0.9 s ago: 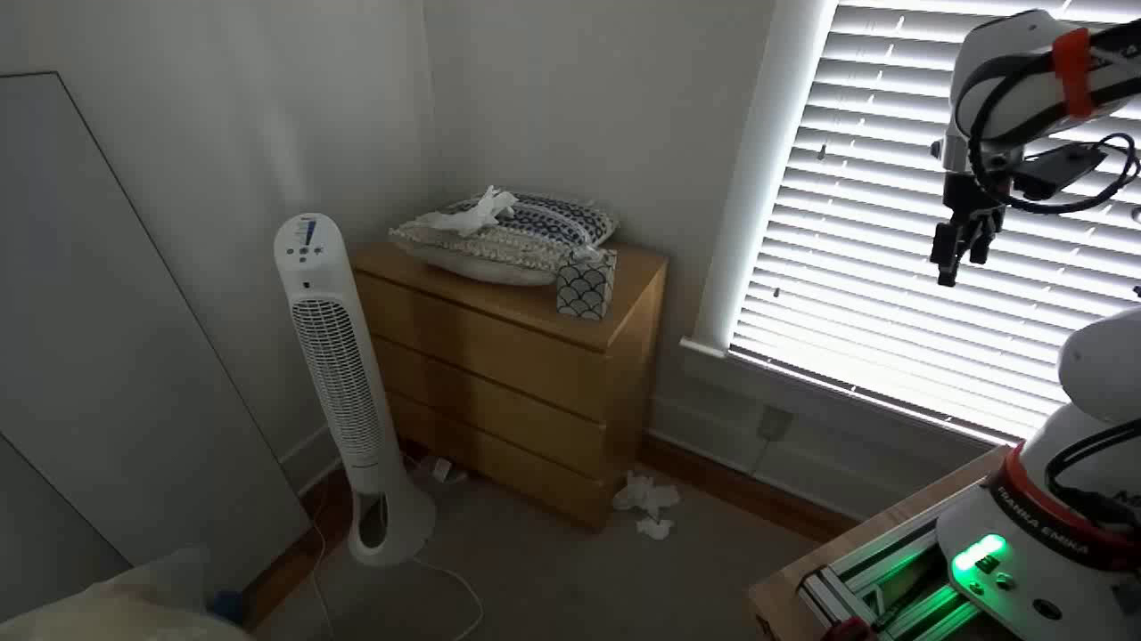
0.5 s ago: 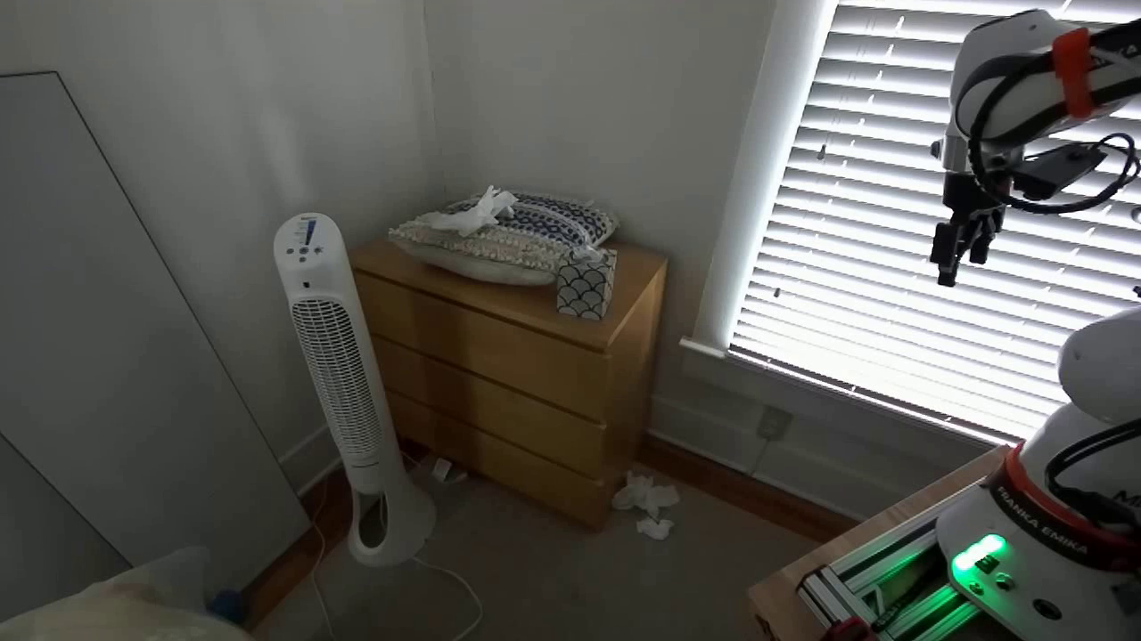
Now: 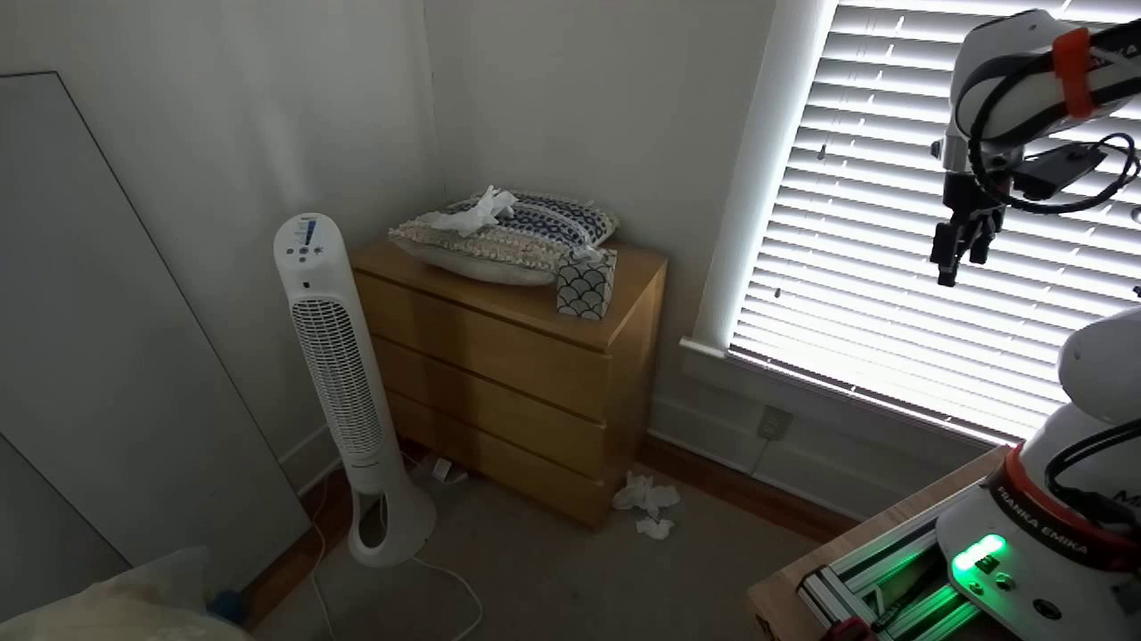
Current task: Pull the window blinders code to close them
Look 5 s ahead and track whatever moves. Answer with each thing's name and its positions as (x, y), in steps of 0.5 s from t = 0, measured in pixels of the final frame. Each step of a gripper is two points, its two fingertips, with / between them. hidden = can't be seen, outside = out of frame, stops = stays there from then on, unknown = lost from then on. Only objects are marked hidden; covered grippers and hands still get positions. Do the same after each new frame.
gripper: (976, 263)/(948, 285) (955, 254)/(924, 274) (887, 222)/(844, 231) (853, 186)/(806, 182) (865, 163)/(819, 153) (859, 162)/(814, 153) (858, 146)/(813, 134) (839, 149)/(797, 136) (828, 153)/(788, 139) (820, 154)/(782, 140) (815, 153)/(782, 142)

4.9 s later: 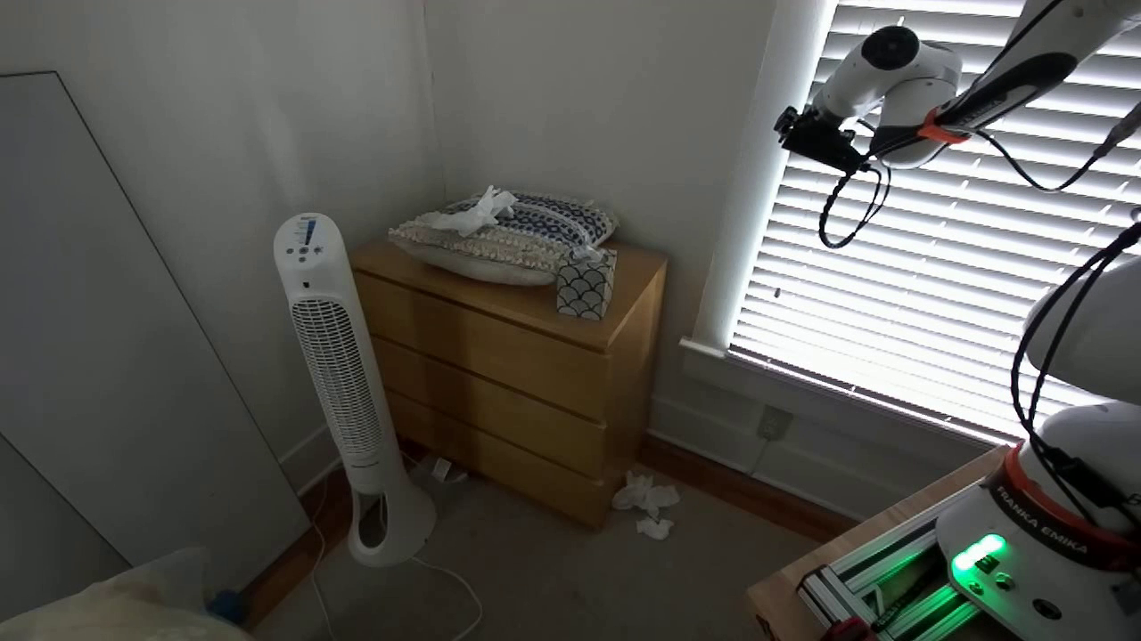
thin blinds pull cord with dark tassel: (843, 82) (842, 84) (841, 88) (837, 97) (831, 106) (827, 115) (824, 123) (823, 130) (821, 137) stops
gripper: (817, 153)/(782, 140) (804, 157)/(791, 152) (812, 175)/(803, 173) (811, 197)/(802, 195) (799, 211)/(791, 209) (790, 235)/(782, 233) (787, 252)/(779, 250) (788, 264)/(780, 262) (783, 285)/(775, 283) (776, 295)/(765, 292) (775, 292)/(741, 285)

